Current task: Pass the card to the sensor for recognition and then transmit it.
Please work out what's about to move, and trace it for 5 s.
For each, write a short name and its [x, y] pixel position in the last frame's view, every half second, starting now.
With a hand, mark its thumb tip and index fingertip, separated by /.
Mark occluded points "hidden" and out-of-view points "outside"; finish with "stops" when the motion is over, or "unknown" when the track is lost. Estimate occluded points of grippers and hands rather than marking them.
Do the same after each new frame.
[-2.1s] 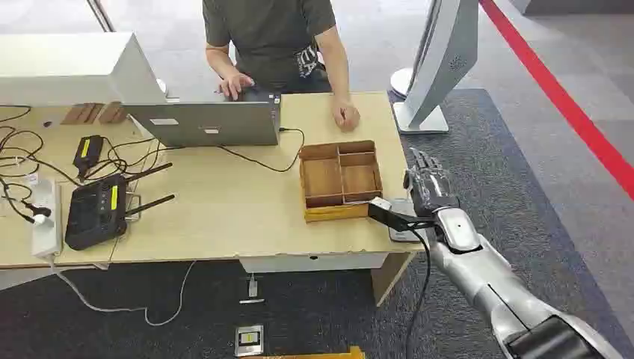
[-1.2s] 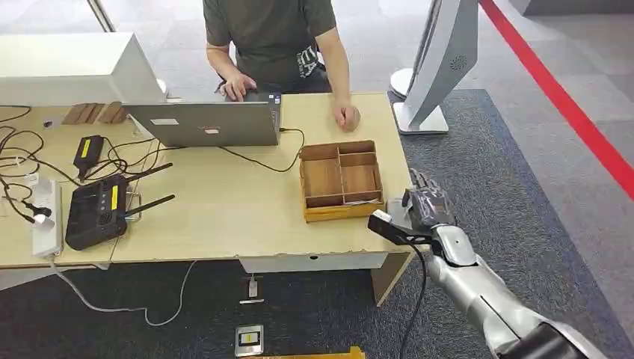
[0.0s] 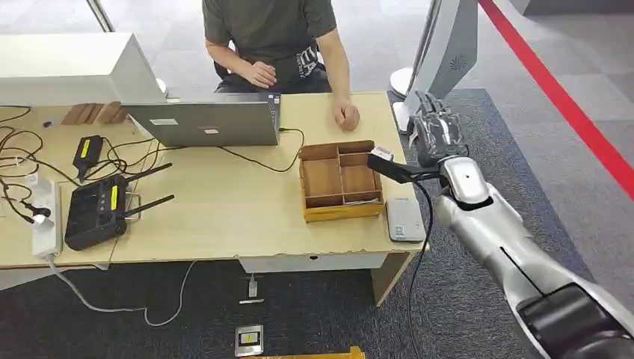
robot hand: [411, 127]/[417, 92] [353, 111]/[349, 79] [345, 116]/[341, 85] [343, 130]/[346, 90] [342, 147]/[353, 94] [369, 174]/[383, 122] [368, 193]/[377, 128] [360, 209]/[364, 148] [355, 218]/[357, 159] [356, 220]/[358, 164] [358, 221]/[361, 166]
human hand on the left: [274, 72]/[273, 83] [275, 88]/[270, 94] [272, 89]/[267, 95] [272, 84]/[269, 92] [273, 77]/[271, 87] [276, 78]/[272, 89] [269, 76]/[266, 87] [251, 78]/[241, 90] [250, 85]/[237, 100] stops
human hand on the right: [338, 122]/[345, 127] [330, 93]/[344, 100] [331, 115]/[340, 111] [324, 115]/[331, 113] [316, 109]/[321, 113] [311, 117]/[319, 125] [311, 118]/[320, 129] [306, 112]/[318, 129] stops

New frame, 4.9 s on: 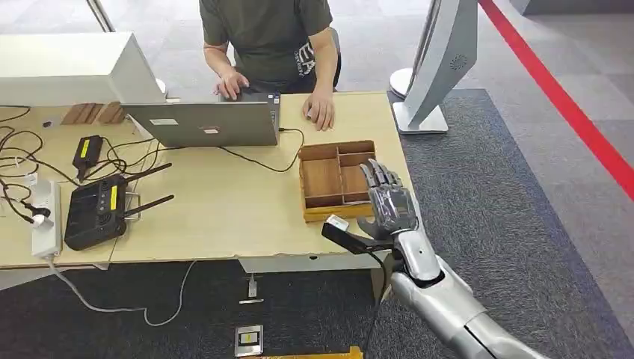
robot hand: [358, 220]/[361, 165] [362, 222]/[365, 170] [355, 224]/[357, 173] [354, 225]/[356, 174] [354, 226]/[356, 175] [353, 227]/[354, 176] [354, 214]/[358, 176] [353, 204]/[360, 175] [352, 204]/[358, 176] [352, 201]/[357, 172] [351, 188]/[355, 156]

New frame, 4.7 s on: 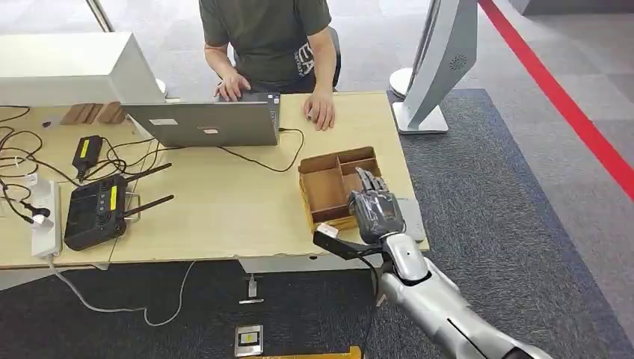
beige card: hidden hidden hidden hidden [331, 113] [336, 114] [329, 101] [328, 98] [330, 104] [329, 108] [328, 111]
robot hand: [352, 199]/[357, 169] [350, 181]/[354, 147] [348, 162]/[351, 126] [344, 136]/[345, 101] [334, 117]/[332, 81] [334, 118]/[333, 86] [338, 141]/[339, 96] [349, 147]/[358, 94] [398, 172]/[412, 123] [470, 222]/[484, 179] [541, 272]/[556, 236]
human hand on the right: [306, 113]/[318, 129] [306, 111]/[316, 125] [306, 109]/[314, 121] [324, 119]/[338, 120] [328, 119]/[340, 116] [333, 113]/[343, 113] [326, 94]/[332, 100] [325, 91]/[330, 96] [328, 99]/[336, 102] [329, 102]/[338, 107] [330, 106]/[339, 112]

